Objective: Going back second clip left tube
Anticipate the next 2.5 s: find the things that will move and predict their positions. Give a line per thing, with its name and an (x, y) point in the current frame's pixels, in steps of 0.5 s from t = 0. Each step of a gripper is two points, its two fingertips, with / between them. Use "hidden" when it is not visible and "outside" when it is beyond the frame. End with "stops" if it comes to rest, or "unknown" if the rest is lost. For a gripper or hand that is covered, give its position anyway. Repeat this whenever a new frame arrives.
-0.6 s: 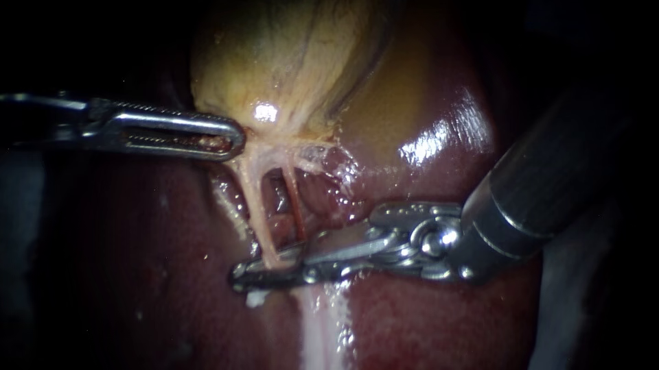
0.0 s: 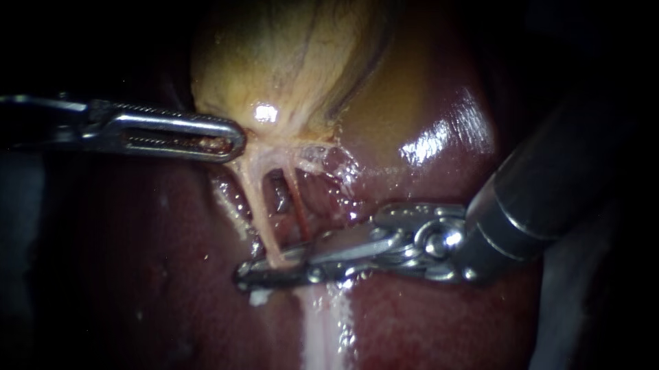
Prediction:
white surgical clip: (271, 271) (278, 254) (278, 253) (281, 255) (289, 261) (295, 264)
left gripper: (245, 142)/(241, 135) (243, 142)/(239, 135) (243, 142)/(239, 135) (243, 142)/(239, 135) (265, 148)/(260, 149) (281, 153)/(276, 159)
right gripper: (240, 267)/(236, 282) (259, 226)/(249, 271) (286, 219)/(273, 272) (345, 197)/(344, 262) (378, 185)/(382, 254) (393, 181)/(398, 250)

